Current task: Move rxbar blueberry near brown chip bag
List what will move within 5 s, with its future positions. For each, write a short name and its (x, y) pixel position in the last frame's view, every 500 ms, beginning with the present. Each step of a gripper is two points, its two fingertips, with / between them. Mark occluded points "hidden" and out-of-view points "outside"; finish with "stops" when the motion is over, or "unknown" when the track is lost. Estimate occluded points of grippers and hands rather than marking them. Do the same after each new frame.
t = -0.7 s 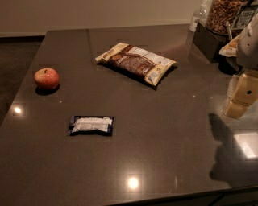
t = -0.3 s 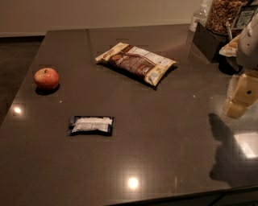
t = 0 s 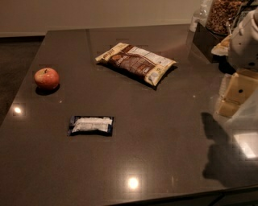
blue and white rxbar blueberry bar: (91, 125) (91, 125) (91, 125) (91, 125) (91, 125) (91, 125) (91, 125) (91, 125) (91, 124) (94, 122) (102, 117)
robot gripper with tan fingers: (219, 119)/(212, 51) (186, 123)/(177, 58) (161, 128)/(151, 66) (141, 135)/(131, 75) (127, 140)/(118, 82) (113, 145)/(107, 89) (102, 147)/(98, 93) (94, 147)/(90, 95) (90, 138)/(89, 107) (92, 128)/(92, 117) (100, 123)/(101, 112)

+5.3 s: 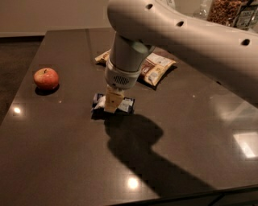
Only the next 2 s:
blue and white rxbar blueberry bar: (113, 104) (125, 90) (137, 81) (140, 80) (138, 85)
robot gripper with tan fingers: (110, 110)/(112, 99) (121, 97)/(123, 86) (133, 87)/(136, 77) (136, 84)/(139, 74) (136, 85)/(139, 75)

